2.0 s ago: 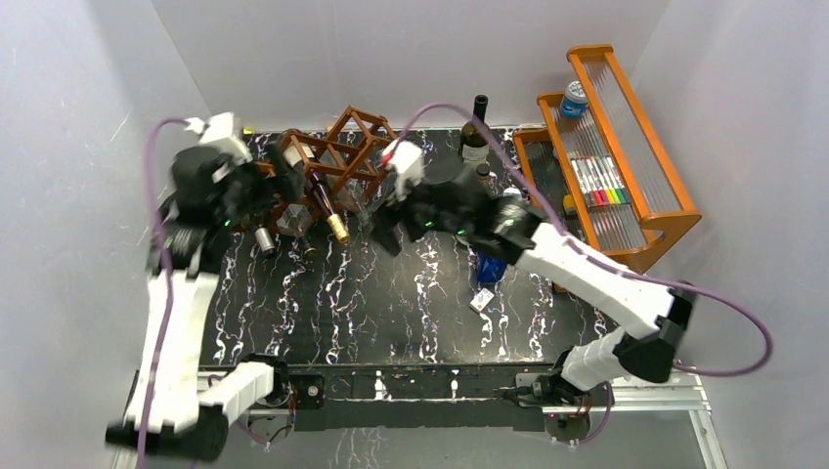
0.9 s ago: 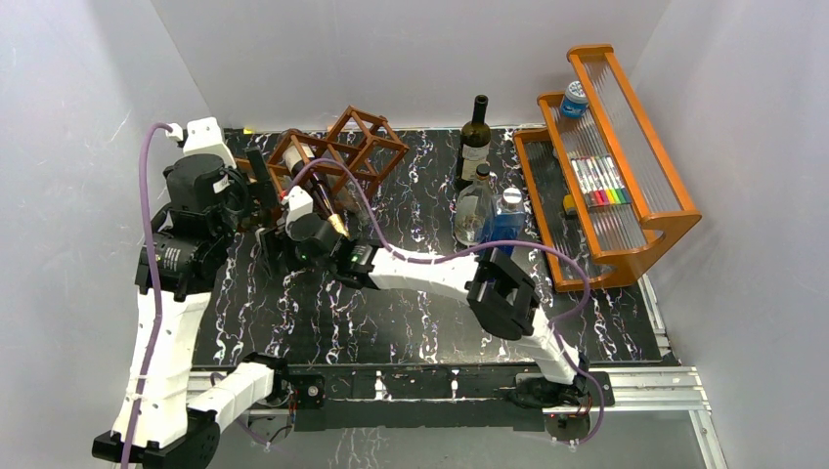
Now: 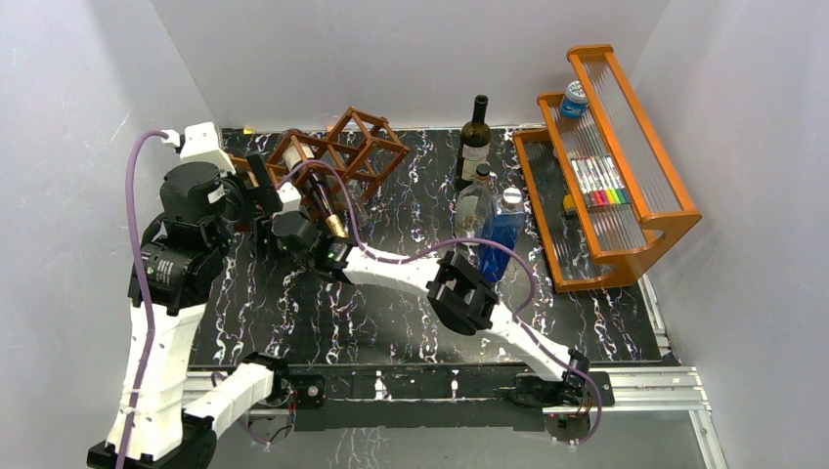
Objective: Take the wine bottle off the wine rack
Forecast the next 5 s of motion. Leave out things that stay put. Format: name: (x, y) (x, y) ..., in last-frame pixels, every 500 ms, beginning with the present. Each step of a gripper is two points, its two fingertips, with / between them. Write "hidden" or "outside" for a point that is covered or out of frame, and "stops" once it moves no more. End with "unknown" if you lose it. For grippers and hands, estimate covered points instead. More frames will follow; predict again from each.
dark green wine bottle with silver neck: (251, 209) (251, 209) (257, 216) (271, 233) (286, 244) (296, 261) (322, 292) (379, 281) (395, 291) (401, 297) (402, 295)
robot's left gripper: (222, 193)/(272, 182) (223, 194)/(273, 183) (226, 198)/(275, 187) (232, 208)/(280, 198) (236, 211)/(283, 200) (239, 213)/(286, 203) (275, 215)/(317, 215) (355, 240)/(377, 266) (419, 263)/(427, 303) (433, 266)/(441, 299) (433, 268)/(441, 297)
robot's right gripper: (249, 242)/(271, 235) (258, 237)/(271, 233) (267, 254)/(280, 249) (290, 273)/(302, 267) (310, 283)/(322, 276) (331, 299)/(341, 292) (364, 305)/(374, 298) (416, 294)/(427, 286) (430, 293)/(441, 285) (435, 292)/(446, 284) (426, 291)/(448, 276)

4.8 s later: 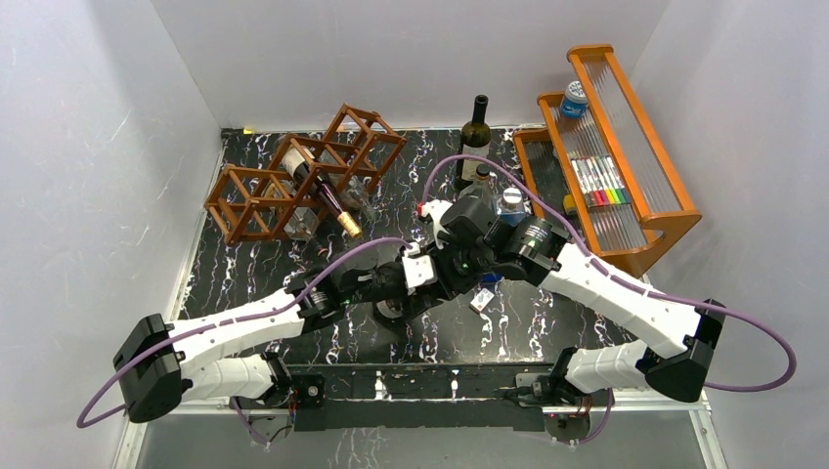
dark green wine bottle with silver neck: (402, 295) (402, 295) (396, 293) (424, 268) (450, 251) (456, 249) stops
robot's left gripper: (435, 268)/(443, 300) (429, 267)/(438, 296) (416, 260)/(429, 286) (436, 229)/(455, 247) (468, 208)/(476, 216) (458, 207)/(486, 236) (400, 192)/(434, 218) (283, 182)/(324, 180) (250, 204)/(292, 193) (242, 219)/(285, 207) (247, 242)/(289, 231)
robot's right gripper: (432, 293)/(443, 285) (423, 289)/(451, 270) (445, 222)/(483, 201) (483, 201)/(525, 184) (496, 200)/(539, 185) (487, 201)/(531, 185) (466, 202)/(509, 183) (408, 211)/(446, 186) (339, 229)/(371, 205) (330, 232)/(361, 211) (331, 227)/(360, 208)

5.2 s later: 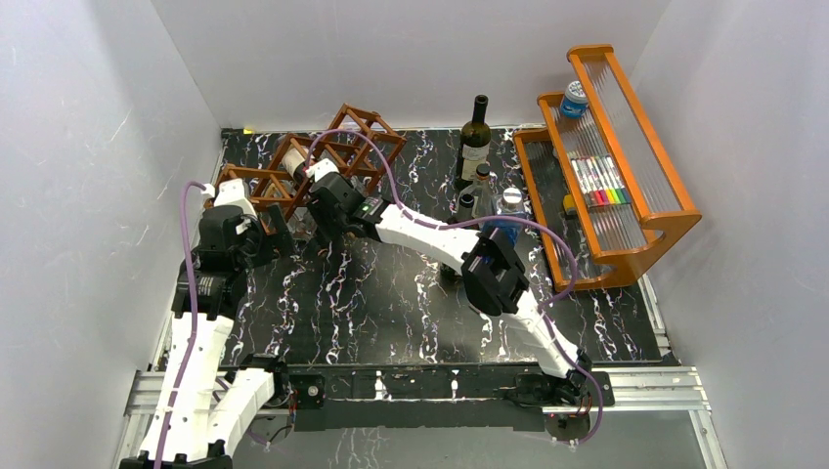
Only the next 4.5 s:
red wine bottle with gold foil: (317, 187) (317, 187) (318, 189) (321, 199) (328, 214) (339, 232) (342, 236) (355, 251) (370, 267) (378, 276)
clear square glass bottle: (303, 224) (303, 224) (303, 226) (302, 232) (300, 239) stops
robot's left gripper: (247, 246)/(289, 234) (248, 246)/(291, 235) (251, 243)/(292, 232) (267, 237)/(305, 226) (274, 234)/(308, 224) (276, 231)/(307, 223) (275, 229)/(306, 221) (277, 231)/(308, 222) (300, 230)/(331, 228) (352, 251)/(373, 279)
robot's right gripper: (329, 226)/(351, 213) (330, 220)/(344, 212) (326, 223)/(341, 216) (330, 235)/(344, 227) (339, 252)/(353, 244) (354, 270)/(368, 260) (362, 279)/(377, 268) (384, 298)/(398, 286) (392, 298)/(406, 286) (401, 301)/(415, 290)

